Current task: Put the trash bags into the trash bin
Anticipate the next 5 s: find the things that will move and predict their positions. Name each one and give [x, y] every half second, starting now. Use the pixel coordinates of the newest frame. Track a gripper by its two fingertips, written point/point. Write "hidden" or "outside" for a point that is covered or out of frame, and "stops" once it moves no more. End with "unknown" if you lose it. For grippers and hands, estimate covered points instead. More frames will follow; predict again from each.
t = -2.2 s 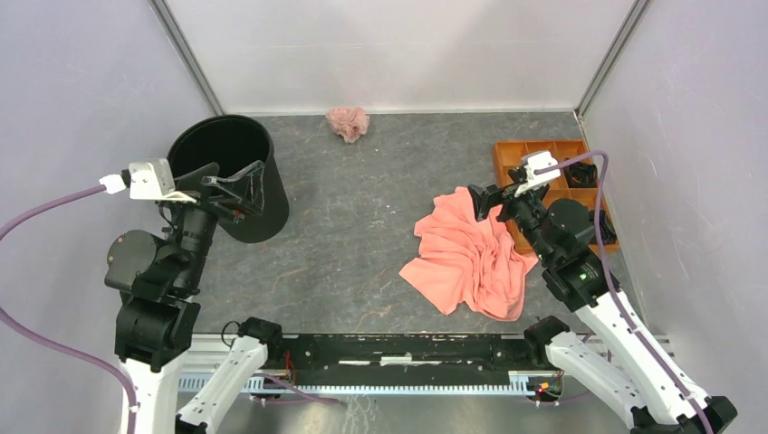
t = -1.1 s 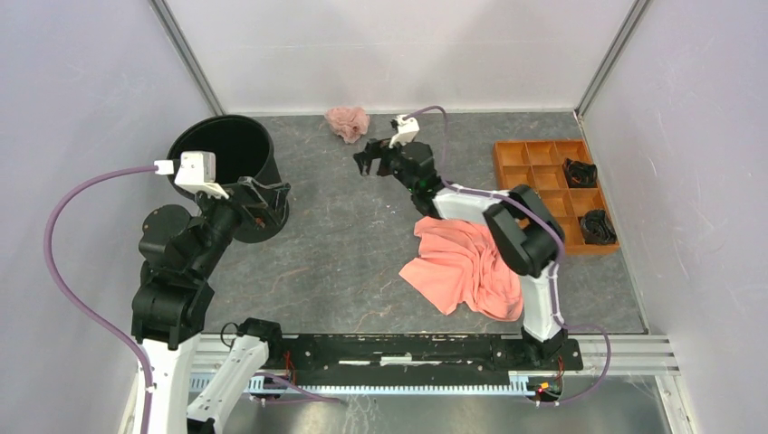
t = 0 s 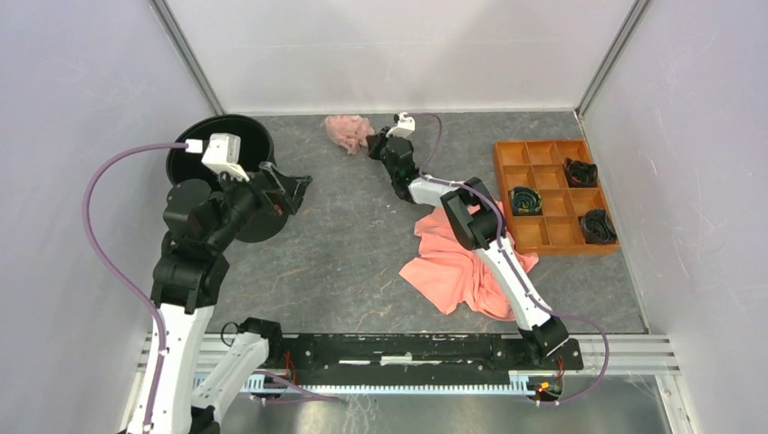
pink translucent plastic bag: [349, 132] [360, 174] [360, 215] [360, 224] [361, 225] [366, 224] [367, 224] [361, 222] [354, 218] [345, 229] [339, 252]
robot's left gripper: [276, 174]/[309, 177] [300, 201]/[325, 199] [329, 254]/[349, 250] [333, 246]/[365, 239] [355, 237]/[359, 236] [329, 240]/[329, 240] [341, 244]/[372, 240] [356, 243]/[358, 242] [327, 238]/[327, 238] [328, 237]/[328, 237] [338, 229]/[338, 229]
robot's right gripper: [368, 136]/[368, 136] [378, 163]/[378, 163] [380, 217]/[380, 217] [378, 218]/[378, 218] [376, 218]/[376, 218] [392, 214]/[392, 214] [385, 216]/[385, 216] [384, 216]/[384, 216] [386, 214]/[386, 214] [381, 220]/[390, 211] [386, 230]/[400, 208]

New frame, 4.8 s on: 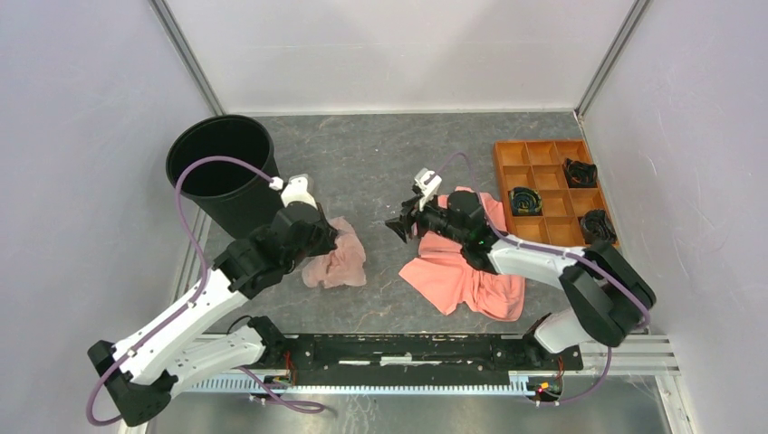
pink translucent plastic bag: [336, 257] [346, 243] [348, 237] [337, 227] [318, 230] [318, 230] [323, 223] [329, 221] [331, 216] [344, 211] [344, 210]
robot's left gripper: [335, 231]/[335, 231] [345, 223]/[345, 223] [349, 219]/[349, 219] [281, 225]/[281, 225] [246, 226]/[246, 226] [241, 231]/[241, 231] [223, 236]/[223, 236] [228, 234]/[228, 234] [264, 214]/[264, 214] [296, 210]/[296, 210] [305, 210]/[305, 210]
robot's right gripper: [386, 222]/[401, 205] [369, 242]/[383, 217] [370, 226]/[370, 225] [387, 214]/[387, 214] [387, 223]/[387, 223] [391, 222]/[391, 222] [405, 209]/[405, 209] [411, 207]/[411, 207] [405, 215]/[412, 209] [384, 233]/[399, 202] [339, 215]/[346, 182]

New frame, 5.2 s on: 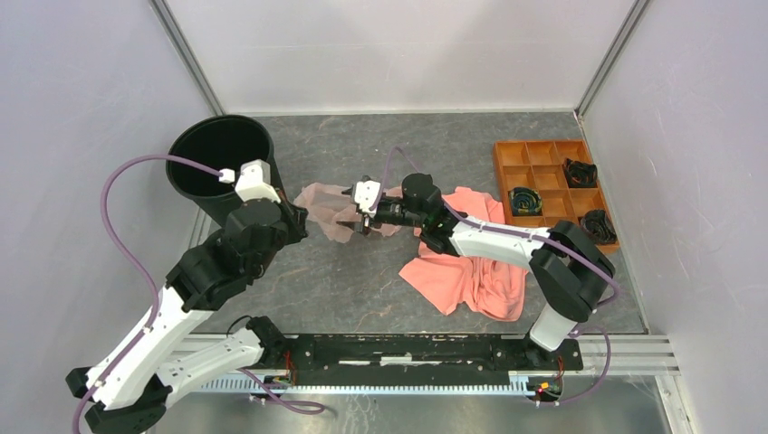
pink translucent plastic bag: [344, 210] [342, 207] [325, 209] [307, 223] [340, 222] [361, 206] [362, 206] [361, 203] [360, 206] [361, 212] [361, 212]
robot's left gripper: [304, 210]/[304, 210] [299, 210]/[299, 210] [274, 213]/[274, 213] [272, 180]/[272, 180] [369, 198]/[396, 198] [322, 234]/[341, 230] [316, 251]/[334, 245] [328, 231]/[328, 231] [315, 235]/[325, 231] [315, 256]/[326, 251] [322, 265]/[341, 256]
robot's right gripper: [338, 221]/[342, 193] [347, 218]/[348, 210] [351, 203]/[351, 203] [347, 225]/[347, 225] [383, 206]/[383, 206] [389, 206]/[389, 206] [390, 206]/[390, 206] stops

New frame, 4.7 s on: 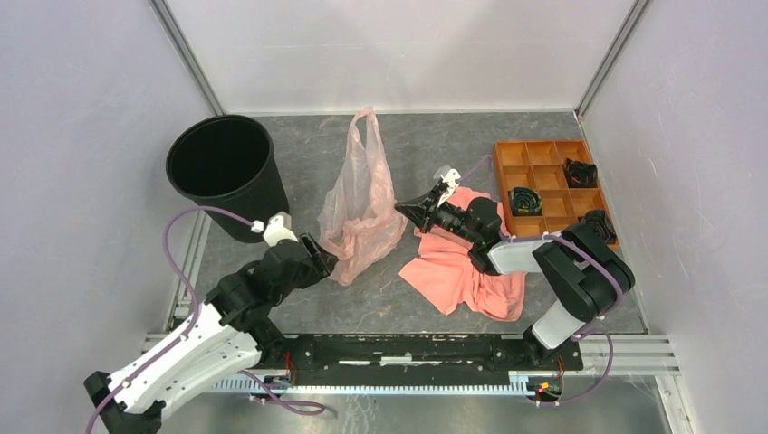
pink translucent plastic bag: [361, 212] [361, 212] [361, 205] [349, 204] [365, 228] [350, 250] [357, 242] [353, 236] [345, 197] [367, 192] [355, 215]
robot's left gripper: [319, 265]/[335, 257] [327, 263]/[341, 256] [328, 232]/[328, 232] [316, 216]/[316, 216] [329, 222]/[329, 222] [336, 227]/[336, 227] [338, 226]/[338, 226] [318, 184]/[318, 184] [344, 128]/[344, 128] [369, 218]/[369, 218] [347, 246]/[347, 246]
robot's right gripper: [396, 205]/[396, 205] [396, 205]/[396, 205] [396, 205]/[396, 205] [396, 196]/[416, 183] [399, 234]/[421, 214] [358, 291]/[377, 257] [342, 281]/[345, 274] [381, 311]/[381, 311] [349, 272]/[349, 272] [394, 300]/[411, 270] [429, 227]/[459, 208]

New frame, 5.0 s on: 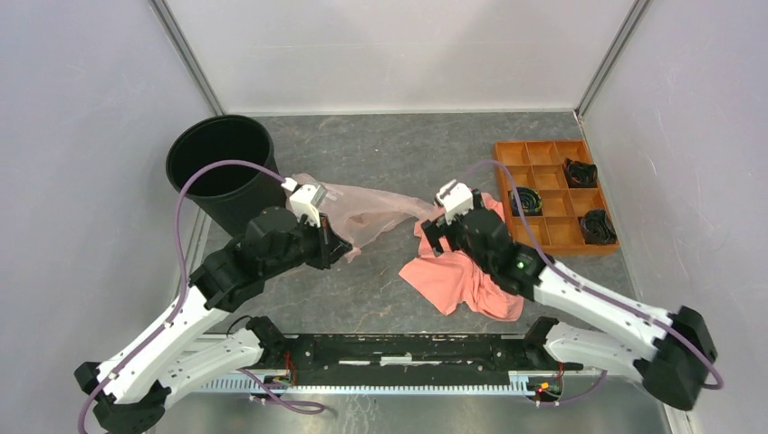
pink translucent plastic bag: [355, 215] [347, 217] [344, 217] [350, 205] [348, 218] [348, 218] [347, 214] [351, 197] [386, 87] [373, 189] [380, 204]
robot's left gripper: [351, 245]/[351, 245] [328, 254]/[328, 254] [330, 252]/[330, 252] [341, 247]/[344, 247] [333, 289]/[360, 277] [350, 302]/[369, 289] [354, 279]/[354, 279] [361, 221]/[361, 221] [296, 106]/[296, 106] [329, 201]/[329, 201] [304, 167]/[304, 167]
robot's right gripper: [428, 229]/[459, 209] [421, 248]/[443, 223] [428, 233]/[432, 229] [429, 208]/[429, 208] [431, 210]/[431, 210] [430, 210]/[430, 210] [418, 229]/[418, 229] [394, 236]/[394, 236] [455, 122]/[455, 122] [406, 211]/[406, 211] [417, 183]/[417, 183]

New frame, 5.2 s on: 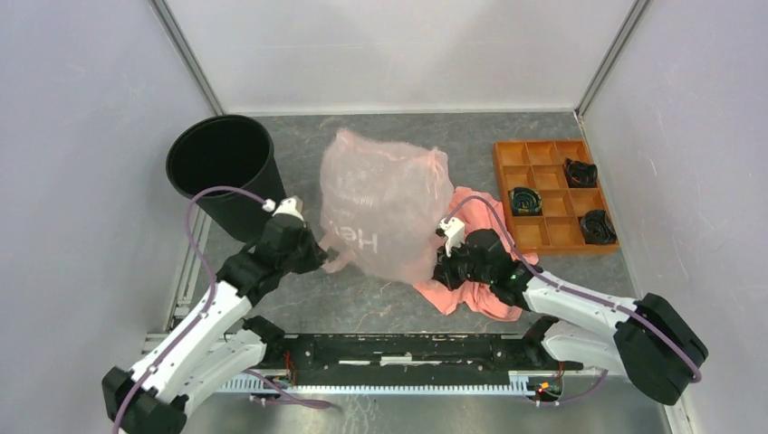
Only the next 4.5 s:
pink translucent plastic bag: [384, 207] [349, 123] [341, 126] [345, 170] [360, 215] [355, 222] [358, 212] [366, 213] [376, 218] [379, 233]
robot's left gripper: [325, 251]/[325, 251] [279, 145]/[279, 145] [324, 223]/[324, 223] [333, 208]/[333, 208] [352, 224]/[352, 224] [358, 221]/[358, 221] [362, 216]/[362, 216] [324, 203]/[347, 199] [256, 158]/[294, 147] [262, 158]/[271, 156]
robot's right gripper: [427, 272]/[427, 272] [480, 163]/[480, 163] [422, 219]/[422, 219] [425, 202]/[425, 202] [387, 224]/[387, 224] [379, 245]/[388, 226] [365, 249]/[391, 226] [408, 217]/[408, 217] [428, 222]/[428, 222] [439, 221]/[439, 221]

